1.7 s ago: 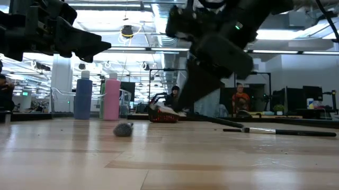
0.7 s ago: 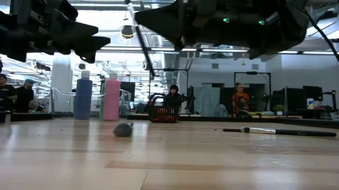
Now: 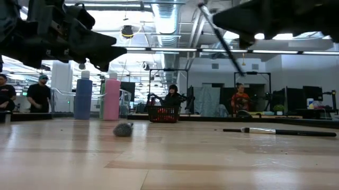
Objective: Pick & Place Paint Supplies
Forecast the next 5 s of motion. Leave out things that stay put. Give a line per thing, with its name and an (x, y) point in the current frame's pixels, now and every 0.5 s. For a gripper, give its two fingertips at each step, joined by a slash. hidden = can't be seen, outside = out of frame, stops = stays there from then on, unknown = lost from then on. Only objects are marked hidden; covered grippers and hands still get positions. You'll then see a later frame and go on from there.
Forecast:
slim black brush with small head: (221, 40) (286, 38) (337, 36) hidden hidden hidden hidden hidden hidden hidden hidden
robot's left gripper: (125, 49)/(116, 41) (126, 51)/(118, 42) (126, 51)/(117, 42) (126, 51)/(117, 43) (126, 51)/(117, 43) (126, 51)/(118, 43) (126, 51)/(118, 43) (126, 51)/(118, 43) (126, 51)/(118, 44) (126, 52)/(117, 44) (124, 72)/(114, 67)
robot's right gripper: (211, 20)/(211, 20) (278, 23)/(278, 23) outside outside outside outside (313, 90)/(304, 94) (310, 132)/(300, 127) (296, 124)/(288, 121) (273, 114)/(266, 111) (219, 95)/(216, 96)

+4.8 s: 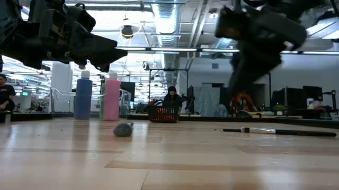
large fluffy brush: (124, 129) (124, 129) (124, 129) (123, 129) (120, 129) (127, 118) (134, 71) (150, 42) (163, 29) (175, 27) (176, 26)
robot's left gripper: (126, 52)/(117, 44) (132, 80)/(120, 82) (131, 87)/(113, 93) (132, 126)/(111, 132) (118, 135)/(110, 137) (118, 129)/(115, 130) (131, 74)/(129, 74) (148, 36)/(147, 35) (167, 42)/(166, 41) (177, 33)/(176, 32) (176, 30)/(176, 29)
robot's right gripper: (233, 98)/(229, 99) (220, 90)/(215, 90) (237, 92)/(229, 90) (240, 94)/(232, 92) (241, 94)/(233, 92) (240, 90)/(232, 90) (204, 53)/(199, 60) (172, 15)/(173, 29) (169, 13)/(169, 26) (169, 16)/(169, 26) (169, 17)/(169, 18)

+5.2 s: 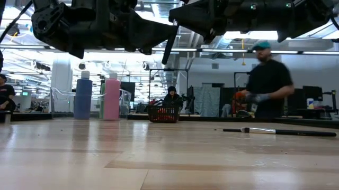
large fluffy brush: (176, 26) (190, 39) (222, 47) (304, 37) hidden hidden hidden hidden hidden hidden hidden
robot's left gripper: (176, 30)/(174, 29) (173, 44)/(166, 38) (144, 42)/(133, 36) (145, 61)/(134, 57) (149, 57)/(138, 52) (151, 54)/(141, 49) (154, 52)/(146, 47) (158, 40)/(151, 35) (160, 45)/(152, 37) (193, 82)/(189, 80) (221, 113)/(219, 118)
robot's right gripper: (170, 16)/(170, 17) (171, 14)/(171, 15) (200, 42)/(200, 44) (304, 40)/(301, 42) outside outside outside outside outside outside/(263, 10) (278, 0)/(264, 14)

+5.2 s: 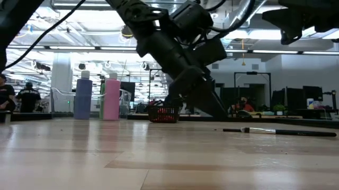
thin black fine-tipped brush: (263, 131) (263, 131) (263, 131) (262, 131) (248, 129) (235, 129) (231, 129) stops
robot's left gripper: (227, 114)/(226, 118) (230, 117)/(228, 121) (230, 122)/(230, 127) (227, 133)/(227, 133) (205, 142)/(205, 142) (191, 140)/(191, 140) (191, 128)/(190, 131) (212, 78)/(208, 75) (150, 1)/outside (98, 22)/(91, 17) (99, 27)/(92, 24)
robot's right gripper: (278, 1)/(264, 15) (278, 2)/(264, 15) (277, 0)/(264, 14) (275, 1)/(263, 15) (275, 2)/(263, 16) (265, 37)/(257, 47) (261, 42)/(254, 51) (255, 56)/(250, 63) (228, 76)/(225, 81) (234, 101)/(230, 102) (244, 133)/(237, 128)

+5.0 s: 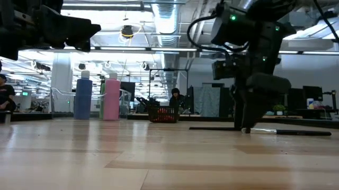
thin black fine-tipped brush: (230, 129) (230, 129) (228, 130) (204, 102) (170, 52) (179, 22) (218, 24) hidden hidden hidden hidden
robot's left gripper: (99, 27)/(92, 24) (99, 29)/(92, 25) (99, 29)/(92, 25) (99, 30)/(92, 26) (99, 33)/(92, 28) (117, 39)/(105, 29) (126, 45)/(114, 34) stops
robot's right gripper: (244, 133)/(237, 128) (249, 139)/(246, 137) (250, 139)/(250, 139) (223, 112)/(223, 112) (169, 50)/(169, 50) (177, 31)/(177, 31) (255, 45)/(255, 45) outside outside outside outside

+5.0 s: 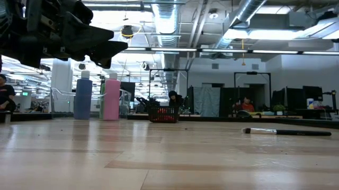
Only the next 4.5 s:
black brush with wide silver ferrule: (287, 132) (287, 132) (287, 132) (289, 132) (291, 134) (300, 106) (311, 70) (321, 35) hidden hidden
robot's right gripper: outside outside/(325, 81) (278, 114)/(270, 113) (288, 149)/(280, 146) (282, 142)/(281, 142) (201, 57)/(200, 57) (209, 28)/(209, 28) (306, 30)/(306, 30) outside outside

